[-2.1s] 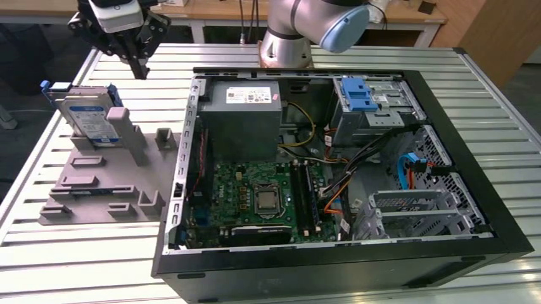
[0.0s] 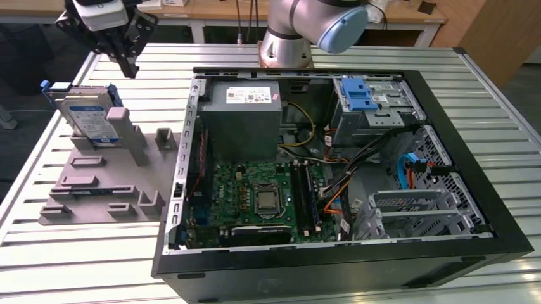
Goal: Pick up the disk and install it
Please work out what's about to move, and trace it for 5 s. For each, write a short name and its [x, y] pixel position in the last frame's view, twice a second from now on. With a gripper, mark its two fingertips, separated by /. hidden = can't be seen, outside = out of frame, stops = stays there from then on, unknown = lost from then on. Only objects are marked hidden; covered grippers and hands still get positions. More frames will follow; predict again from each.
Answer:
gripper: [135, 75]/[134, 75] [133, 75]/[132, 75] [130, 74]/[130, 74] [129, 74]/[128, 74] [128, 74]/[127, 74] [127, 74]/[127, 74] [126, 74]/[126, 74] [124, 74]/[124, 74] [117, 72]/[117, 72] [113, 72]/[113, 72] [107, 71]/[106, 71]

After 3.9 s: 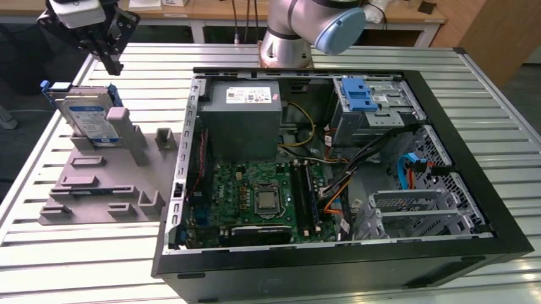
gripper: [119, 72]/[118, 72] [114, 72]/[114, 72] [108, 71]/[108, 71] [99, 71]/[99, 71] [86, 71]/[86, 71] [72, 72]/[72, 72] [61, 72]/[60, 72] stops

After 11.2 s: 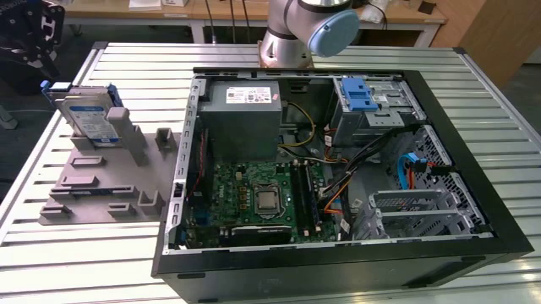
gripper: [55, 75]/[55, 76] [55, 76]/[55, 76] [55, 76]/[54, 77] [55, 76]/[54, 77] [55, 77]/[54, 77] [56, 77]/[54, 79] [61, 75]/[51, 85] [65, 74]/[50, 90] [67, 75]/[50, 93] [67, 77]/[51, 95] [69, 78]/[53, 97]

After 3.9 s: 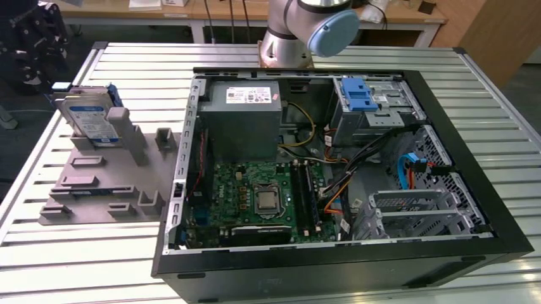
gripper: [67, 74]/[50, 93] [67, 76]/[51, 95] [69, 78]/[53, 97] [69, 81]/[54, 99] [71, 84]/[56, 102] [71, 88]/[58, 103] [72, 88]/[60, 103] stops

